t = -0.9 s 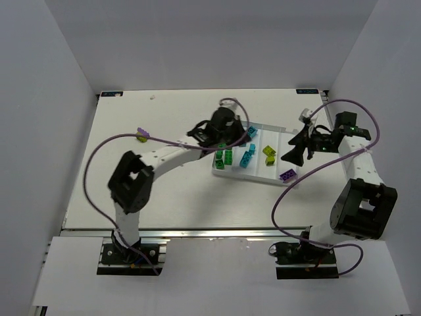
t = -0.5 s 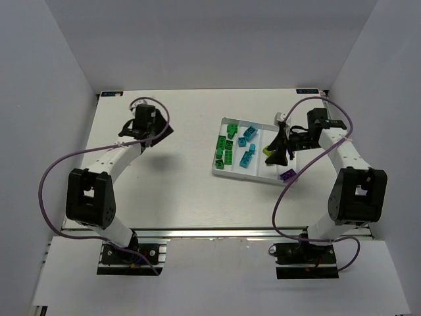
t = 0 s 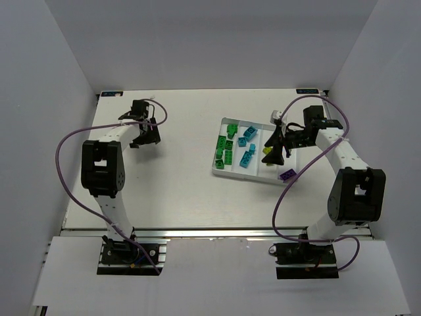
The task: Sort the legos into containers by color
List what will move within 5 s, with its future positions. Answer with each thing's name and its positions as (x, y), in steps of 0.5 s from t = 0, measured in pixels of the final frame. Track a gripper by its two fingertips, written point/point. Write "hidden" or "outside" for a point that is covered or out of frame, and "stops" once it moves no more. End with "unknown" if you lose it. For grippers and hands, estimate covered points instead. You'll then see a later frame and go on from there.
purple lego brick: hidden hidden hidden hidden (159, 139) (192, 153) (221, 164) (225, 164) (226, 163) (234, 156) (266, 148)
lime green lego brick: hidden (141, 137) (141, 137) (141, 137) (154, 142) hidden hidden hidden hidden hidden hidden
robot's left gripper: (138, 147)/(154, 143) (131, 140)/(148, 143) (132, 133)/(147, 137) (137, 135)/(148, 136) (149, 140)/(160, 139) (198, 148)/(206, 151) (216, 164)/(224, 169) (222, 162)/(229, 168) stops
robot's right gripper: (262, 160)/(265, 146) (262, 158)/(266, 144) (267, 155)/(271, 141) (267, 155)/(272, 142) (266, 157)/(270, 144) (239, 158)/(244, 152) (222, 154)/(231, 157) (222, 160)/(228, 164) (221, 161)/(225, 164) (234, 149)/(237, 152) (272, 149)/(277, 150)

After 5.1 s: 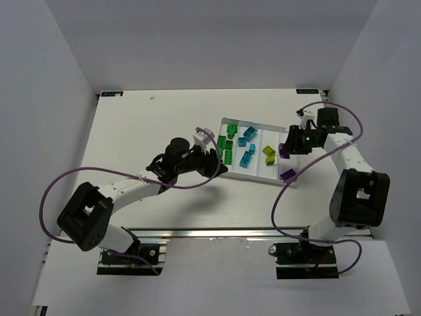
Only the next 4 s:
purple lego brick: (284, 151) (291, 154) (290, 159) stops
lime green lego brick: hidden hidden (263, 163) (268, 173) stops
robot's left gripper: (220, 163)/(228, 168) (233, 154)/(240, 158) (259, 157)/(266, 161) (265, 168)/(274, 172) (264, 161)/(278, 168) (230, 135)/(250, 142) (188, 134)/(209, 135) (181, 135)/(203, 135) (179, 138)/(200, 138)
robot's right gripper: (280, 152)/(286, 153) (289, 155)/(296, 155) (286, 153)/(302, 151) (289, 151)/(303, 149) (288, 152)/(302, 149) (294, 138)/(310, 130) (294, 131)/(311, 126) (296, 131)/(314, 127) (296, 134)/(314, 130)

